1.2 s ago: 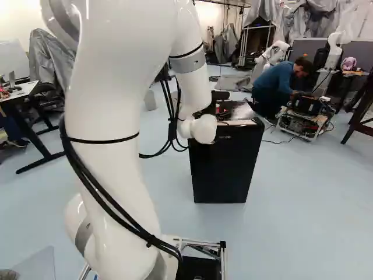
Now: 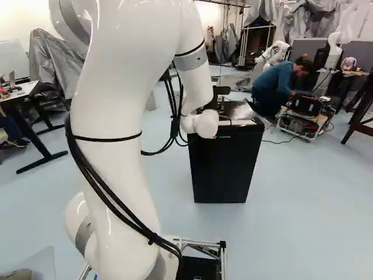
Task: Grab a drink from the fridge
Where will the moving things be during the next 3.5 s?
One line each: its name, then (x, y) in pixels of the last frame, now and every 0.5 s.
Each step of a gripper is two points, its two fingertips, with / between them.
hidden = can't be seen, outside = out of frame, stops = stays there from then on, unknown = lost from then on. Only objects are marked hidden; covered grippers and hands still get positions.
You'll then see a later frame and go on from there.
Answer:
red soda can: (217, 104) (213, 104) (209, 105) (204, 107) (192, 116) (180, 124) (174, 130) (172, 134)
robot gripper: (211, 103)/(224, 104) (207, 104)/(220, 104) (203, 105)/(216, 105) (198, 107)/(210, 107) (186, 115)/(199, 115) (174, 123)/(188, 123) (168, 129)/(182, 129) (165, 132)/(180, 133)

